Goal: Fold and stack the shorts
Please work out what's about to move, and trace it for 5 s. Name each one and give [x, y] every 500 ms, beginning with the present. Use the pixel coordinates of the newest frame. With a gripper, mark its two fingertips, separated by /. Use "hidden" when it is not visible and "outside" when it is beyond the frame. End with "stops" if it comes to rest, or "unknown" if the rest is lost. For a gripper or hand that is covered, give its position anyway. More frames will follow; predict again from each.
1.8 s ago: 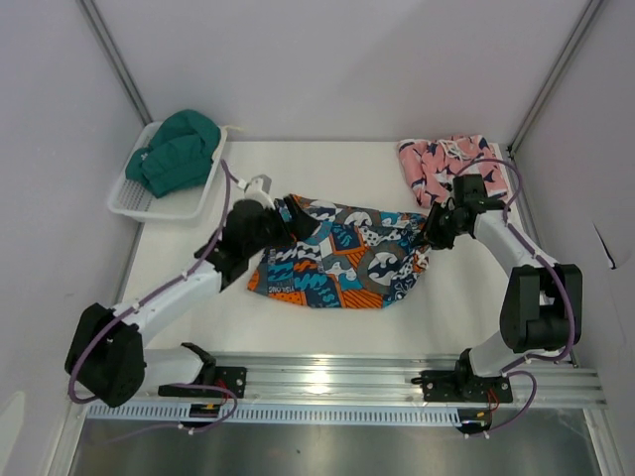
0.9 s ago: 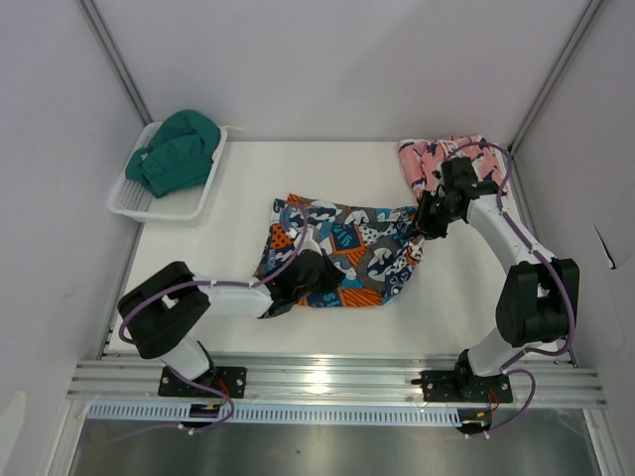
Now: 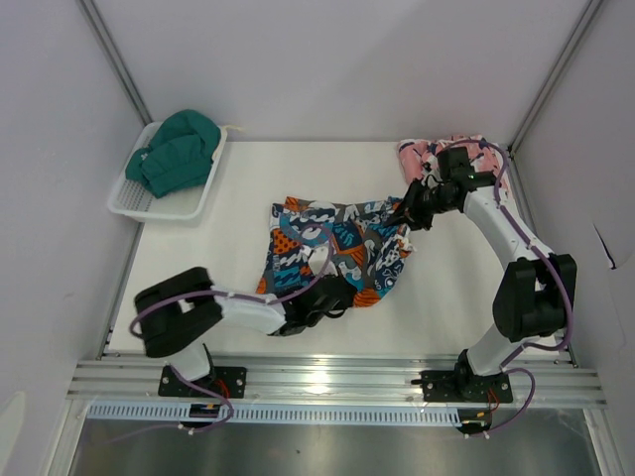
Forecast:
blue and orange patterned shorts: [334, 251] [336, 252] [336, 256] [338, 263] [335, 269] [328, 274] stops
robot's left gripper: [355, 288]/[355, 288] [305, 271]/[309, 271] [322, 290]/[325, 290] [337, 303]/[342, 303] [284, 283]/[306, 277] [269, 290]/[287, 282] [283, 282]/[293, 277] [286, 280]/[295, 277] [276, 294]/[285, 291] [267, 303]/[278, 299] [271, 285]/[283, 281]
robot's right gripper: [385, 226]/[387, 228] [385, 228]/[387, 229] [378, 224]/[379, 225] [379, 205]/[380, 206] [374, 224]/[376, 225] [343, 234]/[345, 234] [318, 247]/[320, 247] [303, 263]/[305, 263] [288, 267]/[304, 266] [268, 238]/[290, 237] [297, 243]/[297, 243]

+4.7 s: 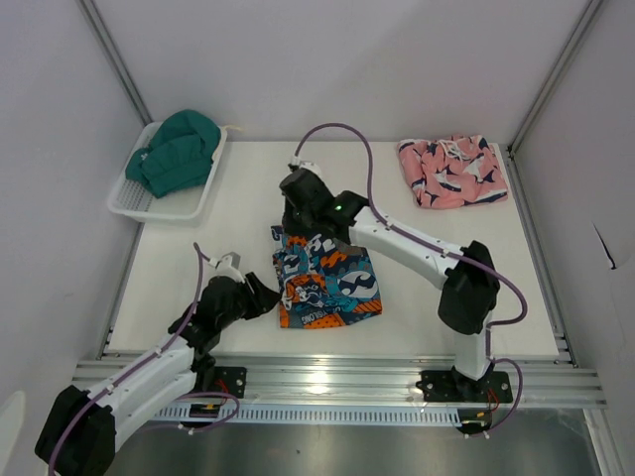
robot's left gripper: [267, 299]/[279, 295] [276, 287]/[288, 284] [291, 281]/[298, 280] [296, 292]/[299, 292] [296, 296]/[299, 296] [288, 286]/[296, 286] [284, 289]/[298, 289] [282, 294]/[296, 294] [281, 297]/[295, 297] [260, 291]/[287, 286] [256, 299]/[283, 292]
robot's right gripper: [286, 228]/[286, 228] [286, 243]/[286, 243] [285, 256]/[285, 256] [277, 258]/[277, 258] [279, 236]/[288, 238] [341, 197]/[359, 200] [348, 230]/[367, 235] [343, 225]/[351, 228] [360, 224]/[360, 224] [355, 293]/[381, 303] [366, 278]/[393, 283]

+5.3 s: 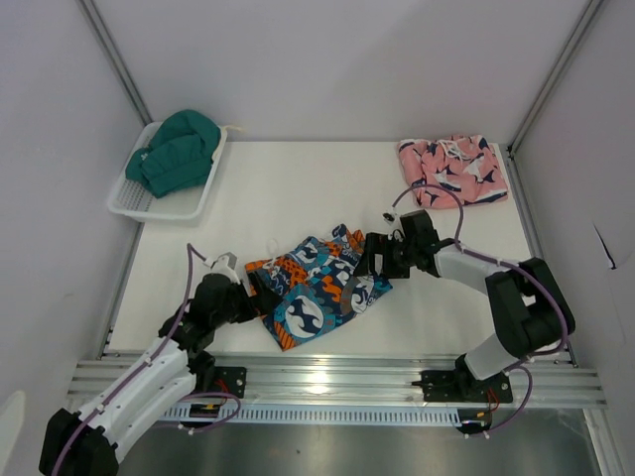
blue and orange patterned shorts: [319, 287] [319, 286] [319, 286] [319, 286] [319, 286] [319, 287] [319, 288] [321, 288] [330, 281] [364, 221] [400, 173]
robot's left gripper: [255, 307]/[280, 299] [262, 305]/[285, 295] [270, 300]/[294, 291] [272, 298]/[293, 290] [271, 302]/[289, 295] [273, 303]/[291, 297] [273, 303]/[292, 297] [276, 302]/[291, 298] [287, 298]/[287, 298] [327, 225]/[327, 225] [375, 173]/[375, 173]
robot's right gripper: [355, 273]/[379, 275] [359, 265]/[385, 265] [359, 263]/[385, 260] [347, 261]/[369, 257] [352, 263]/[364, 262] [352, 262]/[366, 263] [351, 260]/[365, 264] [356, 269]/[358, 269] [362, 268]/[362, 268] [397, 209]/[397, 209] [430, 151]/[430, 151]

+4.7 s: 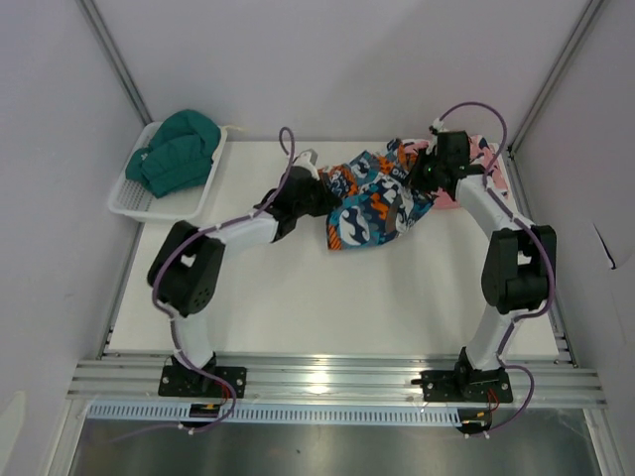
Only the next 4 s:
blue and orange patterned shorts: [377, 196] [409, 163] [432, 139] [446, 153] [452, 160] stops
robot's left gripper: [341, 203]/[341, 203] [383, 164]/[383, 164] [401, 141]/[401, 141] [402, 146]/[413, 135] [344, 158]/[355, 141] [351, 133]/[366, 120] [283, 158]/[308, 147] [231, 240]/[259, 233] [211, 266]/[241, 258]
robot's right gripper: [405, 184]/[405, 184] [439, 148]/[439, 148] [470, 135]/[470, 135] [490, 137]/[490, 137] [486, 149]/[494, 165] [491, 132]/[513, 153] [475, 142]/[505, 157] [445, 221]/[475, 228] [428, 251]/[456, 254]

